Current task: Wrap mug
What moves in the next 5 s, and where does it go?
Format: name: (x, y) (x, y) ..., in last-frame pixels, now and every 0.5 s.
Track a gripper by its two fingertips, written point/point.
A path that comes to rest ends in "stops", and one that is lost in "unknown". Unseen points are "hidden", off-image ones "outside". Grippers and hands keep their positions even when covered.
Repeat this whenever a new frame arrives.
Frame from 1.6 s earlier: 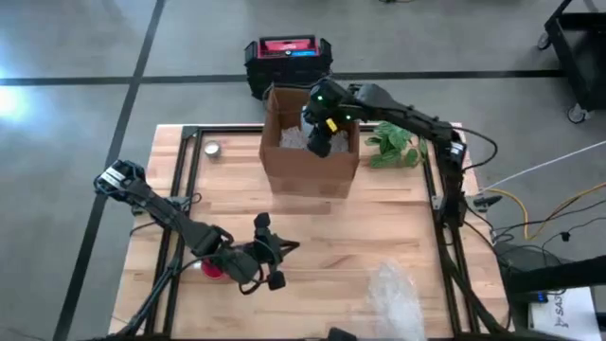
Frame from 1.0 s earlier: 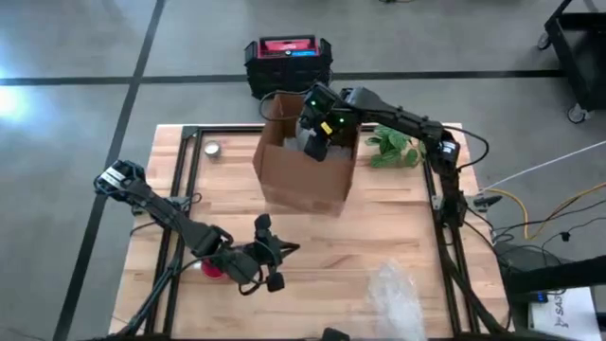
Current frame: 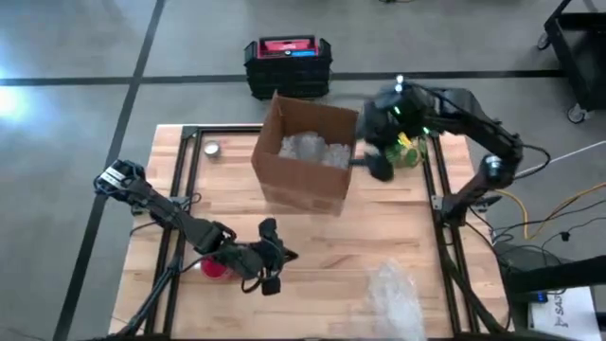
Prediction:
bubble wrap sheet: (396, 305) (396, 305) (396, 305) (395, 305) (391, 304) (367, 296) (331, 265) (313, 244) (320, 261) (327, 278) (320, 278)
left gripper: (298, 257)/(297, 255) (287, 261)/(286, 258) (275, 265)/(274, 261) (266, 268)/(265, 264) (268, 270)/(267, 264) (269, 267)/(268, 259) (264, 260)/(267, 248) (261, 257)/(269, 244) (271, 261)/(275, 252) (280, 265)/(281, 260) (275, 270)/(277, 264)
right gripper: (350, 163)/(358, 130) (358, 216)/(365, 188) (367, 269)/(373, 247) (373, 308)/(377, 293) (368, 294)/(368, 288) (338, 271)/(337, 267) (306, 240)/(305, 237) (309, 231)/(308, 228) (346, 254)/(345, 250) (383, 277)/(383, 272) (387, 278)/(387, 269)

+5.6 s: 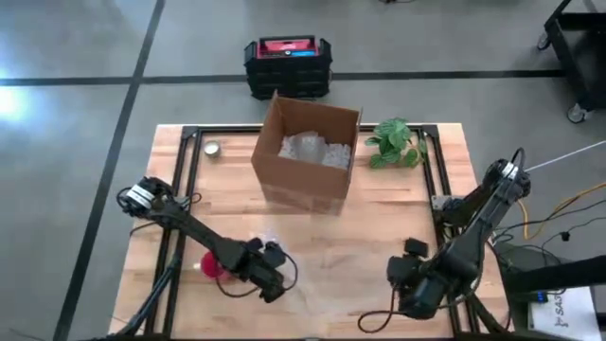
red mug: (215, 265) (215, 265) (215, 265) (215, 265) (215, 265) (215, 265) (215, 265) (216, 266) (221, 268) (222, 268) (228, 266)
left gripper: (268, 275)/(271, 270) (270, 276)/(273, 272) (273, 277)/(276, 272) (274, 277)/(277, 273) (264, 284)/(267, 280) (260, 286)/(263, 281) (250, 288)/(254, 282) (237, 283)/(246, 272) (220, 282)/(229, 271) (219, 280)/(225, 273) (226, 278)/(230, 272)
right gripper: (390, 279)/(392, 266) (351, 278)/(352, 267) (351, 272)/(351, 266) (361, 264)/(361, 259) (358, 265)/(358, 260) (355, 267)/(355, 262) stops

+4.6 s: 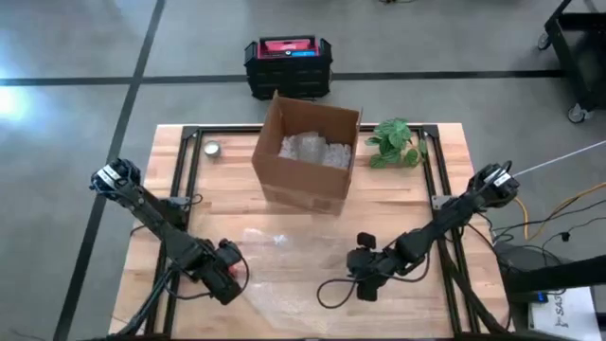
bubble-wrapped bundle: (308, 148) (308, 148) (308, 148) (308, 148) (308, 148) (308, 148) (308, 148) (307, 147) (304, 142) (300, 138) (298, 136)
red mug: (222, 268) (229, 265) (286, 260) (328, 266) stops
left gripper: (220, 279)/(224, 274) (227, 278)/(232, 272) (284, 271)/(288, 265) (323, 278)/(326, 272) (323, 281)/(327, 271) (325, 280)/(328, 268) (309, 273)/(311, 261) (273, 274)/(276, 265) (263, 274)/(266, 268) stops
right gripper: (351, 267)/(351, 262) (351, 267)/(351, 262) (352, 270)/(352, 267) (362, 267)/(362, 264) (362, 267)/(362, 264) (362, 267)/(362, 264) (352, 256)/(352, 253) (335, 229)/(335, 224) (332, 205)/(332, 201) (343, 202)/(343, 198) (368, 222)/(369, 218)

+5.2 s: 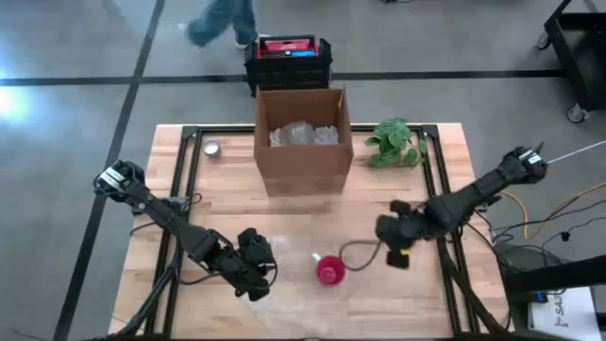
left gripper: (263, 275)/(266, 269) (263, 275)/(266, 269) (264, 276)/(267, 270) (265, 275)/(268, 268) (267, 274)/(269, 267) (283, 271)/(284, 263) (310, 265)/(309, 259) (322, 275)/(322, 263) (328, 278)/(328, 268) stops
right gripper: (378, 230)/(379, 225) (402, 268)/(404, 262) (398, 276)/(401, 266) (381, 275)/(383, 268) (365, 274)/(366, 270) (346, 276)/(346, 273) (325, 279)/(324, 277) (323, 278)/(322, 275) (324, 277)/(324, 273) stops

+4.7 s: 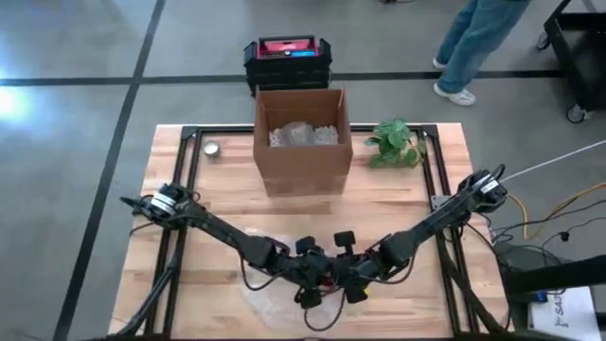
right gripper: (329, 277)/(328, 272) (328, 276)/(327, 271) (327, 276)/(326, 270) (332, 276)/(331, 268) (357, 276)/(357, 263) (345, 280)/(344, 267) (332, 275)/(331, 268) stops

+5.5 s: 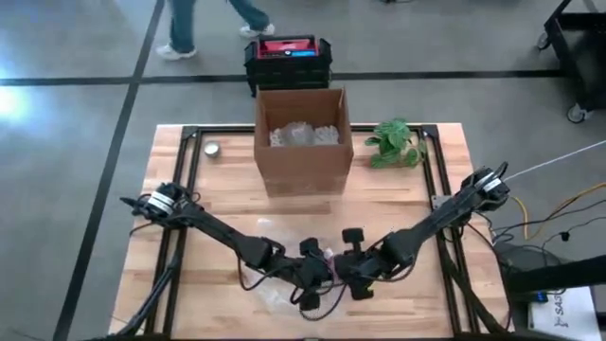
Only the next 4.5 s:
left gripper: (331, 278)/(331, 273) (331, 278)/(331, 273) (331, 278)/(331, 273) (331, 278)/(331, 273) (331, 278)/(331, 273) (327, 276)/(327, 270) (319, 272)/(320, 265) (312, 269)/(312, 260) (285, 267)/(288, 259) (259, 265)/(263, 259)
right gripper: (333, 271)/(332, 265) (329, 271)/(328, 266) (330, 272)/(329, 268) (330, 270)/(329, 264) (331, 271)/(330, 265) (335, 273)/(334, 267) (341, 273)/(340, 267) (347, 274)/(347, 267) (351, 272)/(351, 267) (355, 270)/(355, 266)

